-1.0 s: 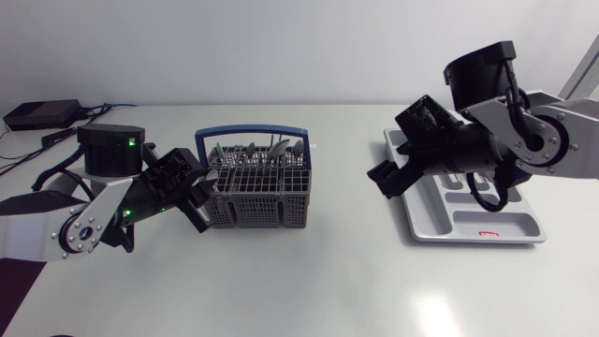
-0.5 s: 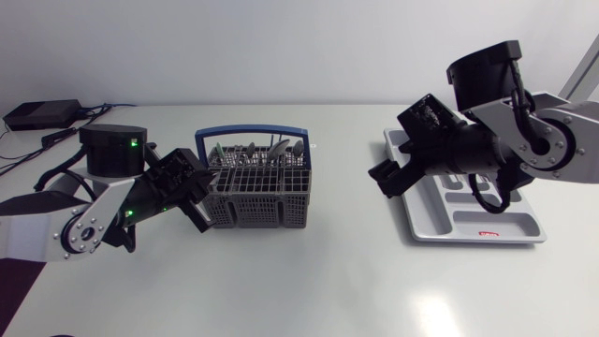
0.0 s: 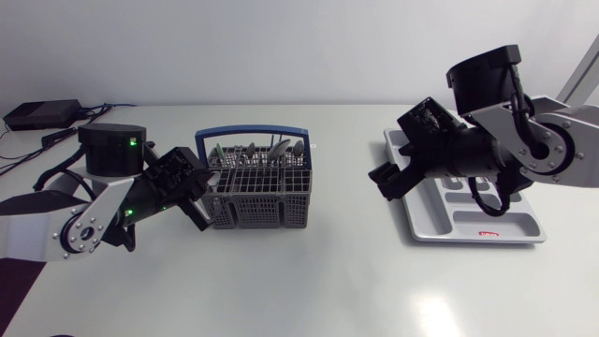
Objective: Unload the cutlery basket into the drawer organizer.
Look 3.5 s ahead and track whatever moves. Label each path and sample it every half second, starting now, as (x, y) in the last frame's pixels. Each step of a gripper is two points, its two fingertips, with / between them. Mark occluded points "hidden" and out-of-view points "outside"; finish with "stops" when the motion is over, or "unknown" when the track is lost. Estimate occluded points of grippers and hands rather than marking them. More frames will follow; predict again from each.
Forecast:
white plastic spoon: (214, 189) (212, 183) (207, 163) (205, 152) (212, 142) (233, 136) (245, 136) (246, 132)
robot's left gripper: (214, 181)/(214, 181) (211, 173)/(211, 173) (204, 151)/(204, 151) (197, 140)/(197, 140) (198, 125)/(198, 125) (215, 121)/(215, 121) (228, 120)/(228, 120) (231, 122)/(231, 122)
robot's right gripper: (368, 179)/(400, 154) (367, 182)/(400, 157) (366, 182)/(398, 157) (363, 176)/(396, 149) (320, 168)/(357, 131) (278, 181)/(311, 140) (248, 168)/(277, 134) (246, 153)/(263, 134)

